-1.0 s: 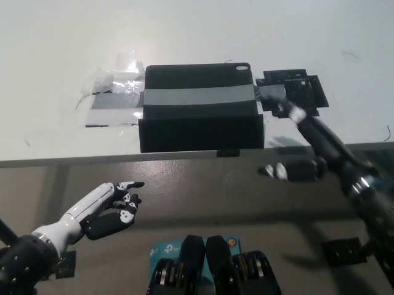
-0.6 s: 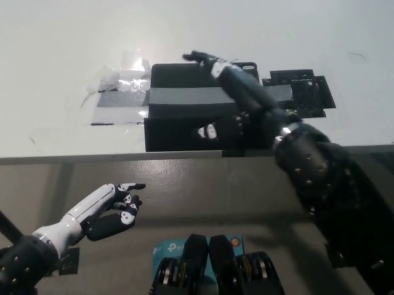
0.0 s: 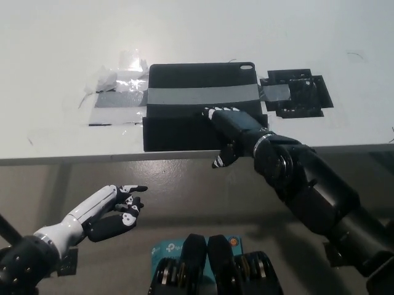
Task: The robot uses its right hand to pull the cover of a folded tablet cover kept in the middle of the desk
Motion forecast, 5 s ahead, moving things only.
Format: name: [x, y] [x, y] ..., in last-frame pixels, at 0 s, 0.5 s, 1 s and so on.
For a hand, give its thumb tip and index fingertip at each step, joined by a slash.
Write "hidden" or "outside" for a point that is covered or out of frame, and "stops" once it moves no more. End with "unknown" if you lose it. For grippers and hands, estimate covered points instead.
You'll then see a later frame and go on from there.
black tablet cover: [202, 108] [203, 106] [202, 108] [202, 108] [202, 108] [202, 108] [202, 108] [202, 108] [202, 108] [202, 109] [202, 119]
left robot hand: [138, 197]/[148, 188] [136, 192]/[145, 181] [132, 189]/[142, 179] [133, 185]/[142, 174] [134, 186]/[144, 176] [135, 184]/[144, 174] [136, 183]/[146, 173] [137, 181]/[147, 171] [137, 175]/[147, 166] [137, 169]/[148, 160] [136, 169]/[147, 162]
right robot hand: [212, 167]/[202, 113] [216, 160]/[200, 109] [196, 175]/[183, 124] [212, 190]/[204, 138] [193, 154]/[177, 101] [210, 139]/[187, 84] [220, 154]/[197, 100] [226, 168]/[209, 116] [242, 170]/[230, 116] [236, 174]/[230, 119] [234, 194]/[234, 139]

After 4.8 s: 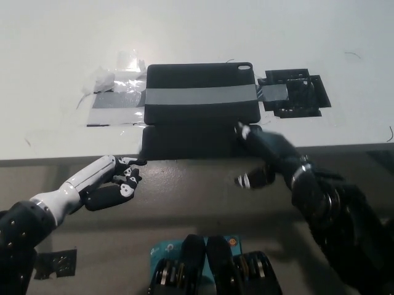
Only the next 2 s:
black tablet cover: [202, 112] [203, 131] [203, 126] stops
left robot hand: [136, 169]/[147, 162] [135, 169]/[146, 162] [136, 173]/[147, 167] [135, 187]/[146, 181] [133, 198]/[144, 191]
right robot hand: [235, 181]/[235, 125] [234, 215]/[233, 161] [288, 190]/[300, 128] [310, 185]/[330, 127] [306, 190]/[325, 133]

